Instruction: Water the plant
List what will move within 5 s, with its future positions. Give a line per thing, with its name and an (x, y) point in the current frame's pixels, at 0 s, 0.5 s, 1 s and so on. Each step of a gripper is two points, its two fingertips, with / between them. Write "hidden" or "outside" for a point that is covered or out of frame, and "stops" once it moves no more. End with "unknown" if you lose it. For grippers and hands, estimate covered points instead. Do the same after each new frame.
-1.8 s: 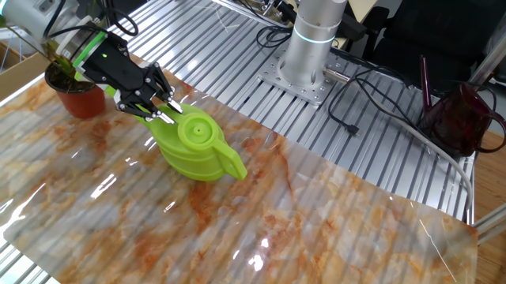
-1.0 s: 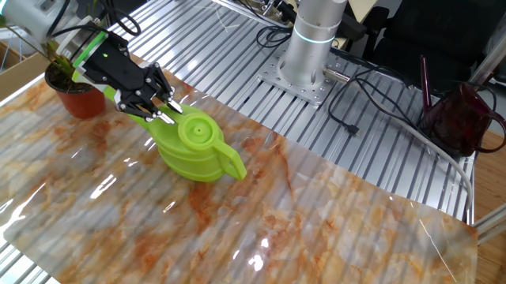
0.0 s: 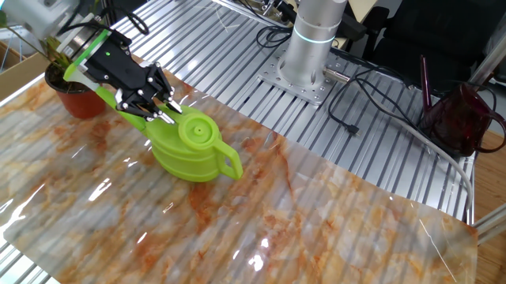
green watering can: (179, 139) (178, 139) (175, 141) (174, 141) stops
gripper: (175, 122)/(179, 115) (177, 124)/(182, 117) (176, 125)/(180, 119) (174, 125)/(179, 119) (175, 129)/(180, 123) (174, 130)/(178, 124) (176, 132)/(181, 126) (173, 130)/(178, 123) (172, 129)/(177, 122) (172, 125)/(176, 118) (174, 125)/(178, 117)

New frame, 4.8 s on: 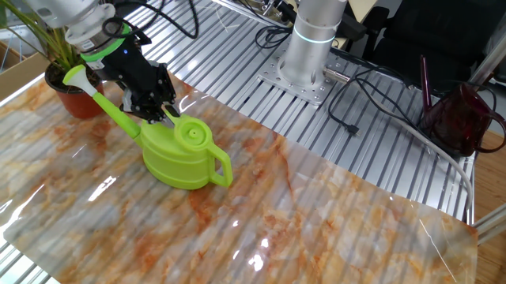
gripper: (171, 124)/(176, 117) (187, 123)/(191, 116) (190, 124)/(194, 116) (192, 123)/(195, 115) (197, 125)/(199, 117) (204, 126)/(206, 118) (213, 129)/(216, 121) (217, 133)/(220, 126) (216, 143)/(221, 131) (214, 146)/(220, 131) (213, 147)/(220, 134)

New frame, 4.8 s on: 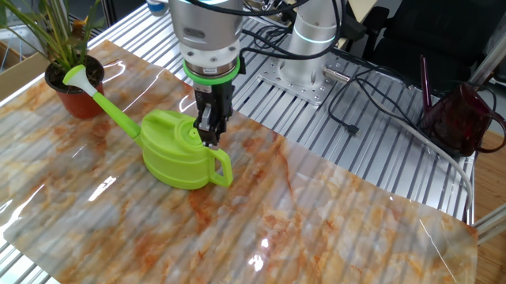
gripper: (213, 146)/(220, 133) (212, 148)/(220, 135) (214, 152)/(222, 139) (214, 159)/(222, 146) (212, 160)/(219, 148) (211, 160)/(218, 147) (209, 164)/(217, 152) (209, 165)/(216, 153) stops

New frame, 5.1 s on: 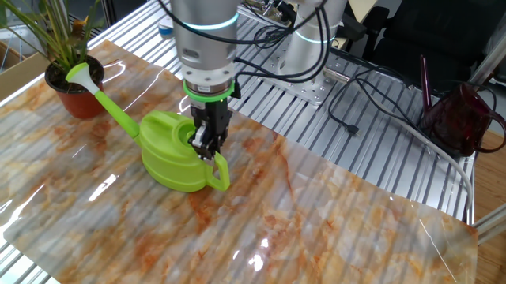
green watering can: (171, 146) (169, 145) (166, 143) (166, 142) (167, 141) (172, 138) (174, 135) (179, 131) (181, 127) stops
gripper: (211, 162)/(215, 156) (209, 160)/(213, 155) (206, 157)/(210, 152) (205, 156)/(209, 151) (206, 149)/(210, 144) (210, 144)/(215, 139) (210, 140)/(215, 134) (215, 134)/(220, 128) (214, 131)/(219, 125) (216, 124)/(220, 119) (216, 120)/(220, 114)

